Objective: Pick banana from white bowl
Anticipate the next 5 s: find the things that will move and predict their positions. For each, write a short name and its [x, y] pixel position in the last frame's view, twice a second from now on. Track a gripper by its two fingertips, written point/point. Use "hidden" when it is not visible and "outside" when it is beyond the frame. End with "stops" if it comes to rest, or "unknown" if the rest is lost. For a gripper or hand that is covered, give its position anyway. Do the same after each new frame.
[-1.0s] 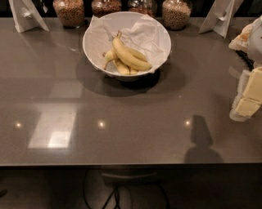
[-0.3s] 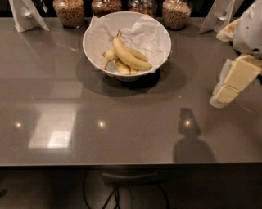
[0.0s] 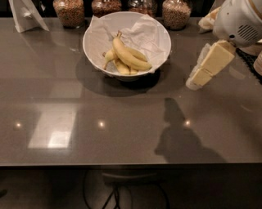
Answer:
robot gripper with cream fingers: [192, 86]/[200, 24] [176, 74]/[188, 16] [161, 69]/[177, 13] [145, 67]/[165, 12] [131, 60]/[147, 19] [125, 60]/[138, 29] [123, 62]/[133, 37] [123, 64]/[131, 45] [123, 65]/[131, 49] [125, 64]/[132, 50] [126, 62]/[133, 51]

